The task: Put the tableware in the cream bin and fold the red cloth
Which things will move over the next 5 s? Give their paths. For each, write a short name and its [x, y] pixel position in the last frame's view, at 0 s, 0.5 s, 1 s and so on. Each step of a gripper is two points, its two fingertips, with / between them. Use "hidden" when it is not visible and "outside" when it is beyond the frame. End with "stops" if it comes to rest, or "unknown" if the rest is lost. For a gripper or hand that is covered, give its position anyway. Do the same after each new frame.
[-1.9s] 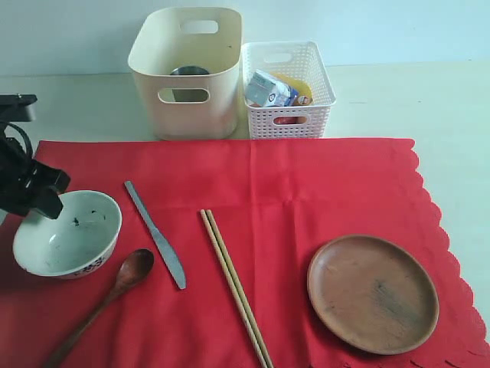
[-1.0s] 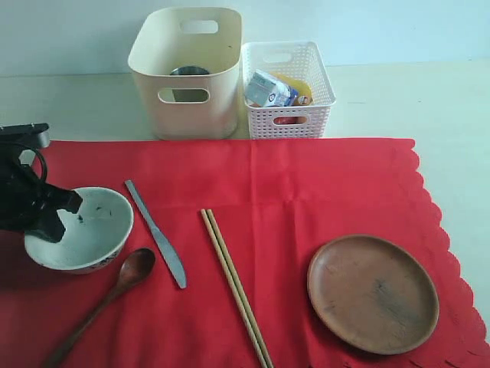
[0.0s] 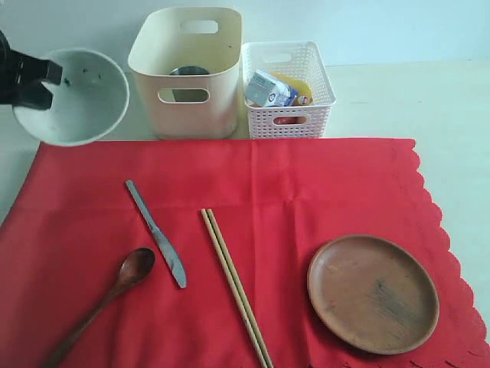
white ceramic bowl: [71, 97] [118, 43] [158, 3] [178, 17] [191, 39] [199, 70] [194, 72] stops
robot's left gripper: [43, 99]/[47, 99] outside outside [145, 5]/[148, 5] [152, 10]/[169, 15] outside outside [148, 52]/[172, 58] [135, 98]/[158, 102] [103, 147]/[121, 151] [76, 177]/[95, 184]

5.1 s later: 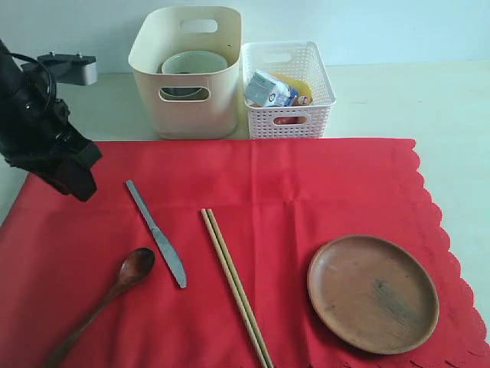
dark wooden spoon: [103, 305] [103, 305] [103, 305] [103, 305] [102, 305] [99, 305] [103, 277] [119, 118] [131, 25] [151, 20] [185, 54]
robot's left gripper: [71, 187]/[90, 194] [59, 248]/[79, 257] [77, 260]/[94, 277] [84, 256]/[108, 278] [96, 282]/[119, 308] [95, 289]/[118, 314] [110, 280]/[113, 283] [128, 132]/[131, 136] outside outside [167, 13]/[184, 16]

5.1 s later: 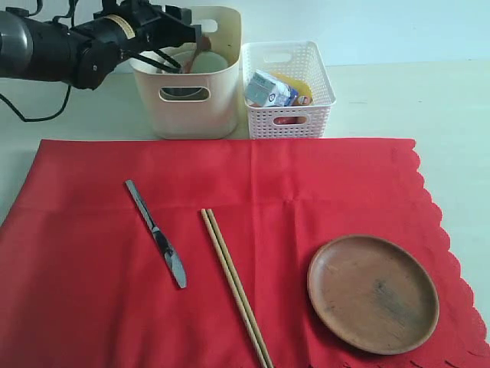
steel table knife: [157, 235] [157, 235] [157, 235] [157, 235] [157, 235] [157, 235] [157, 235] [157, 235] [139, 244] [114, 257] [73, 230]
robot's left gripper: [161, 13]/[191, 17] outside [72, 45]/[111, 56] [53, 83]/[91, 99] [62, 151]/[103, 153] [115, 192]/[154, 185] [127, 210]/[160, 192] [124, 229]/[157, 212] [130, 227]/[139, 224] [116, 234]/[125, 233] [85, 197]/[95, 199]

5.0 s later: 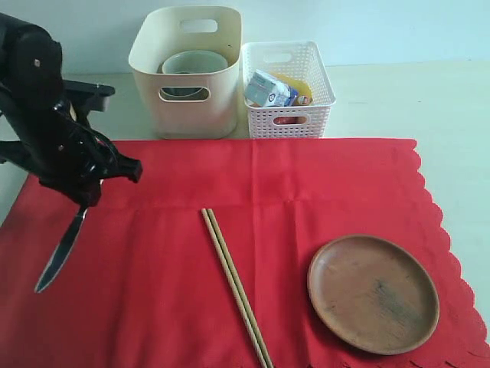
steel table knife: [73, 230] [95, 152] [118, 74] [139, 16] [153, 36] [167, 56] [178, 73] stops
robot's left gripper: [85, 197]/[95, 199] [58, 129]/[68, 132] outside outside [157, 10]/[164, 8] [163, 23]/[182, 19] outside outside outside [6, 16]/[38, 23] outside
robot's right gripper: outside outside outside outside outside outside outside outside outside outside [416, 191]/[416, 191]

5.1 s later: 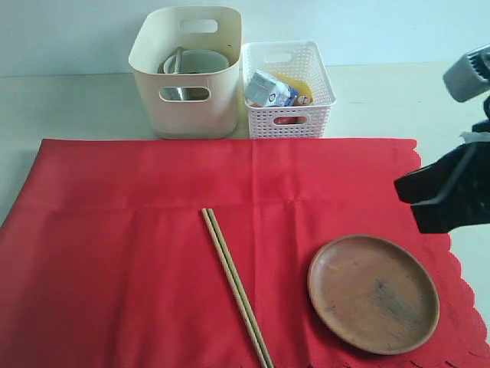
pair of wooden chopsticks: [237, 290] [237, 290] [237, 290] [237, 290] [230, 275] [218, 249] [205, 224] [173, 120] [142, 22] [140, 32] [159, 47]
robot's right gripper: [400, 189]/[400, 189] [315, 216]/[315, 216] [244, 239]/[244, 238] [213, 263]/[230, 249] [220, 269]/[239, 255] [221, 273]/[241, 259] [202, 235]/[212, 228] [119, 64]/[133, 58] outside outside [136, 13]/[144, 6]

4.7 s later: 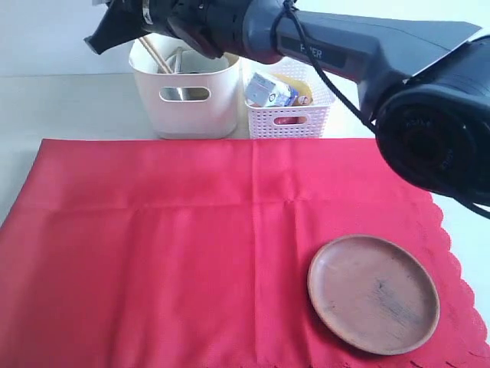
pair of wooden chopsticks: [149, 46] [167, 50] [168, 81] stops
robot's right gripper: [116, 3]/outside [138, 21]/[151, 9] outside outside [221, 14]/outside [272, 38]/[304, 18] [383, 60]/[418, 44] [415, 164]/[444, 157] [403, 212]/[419, 213] [389, 245]/[406, 247] [374, 251]/[392, 253]

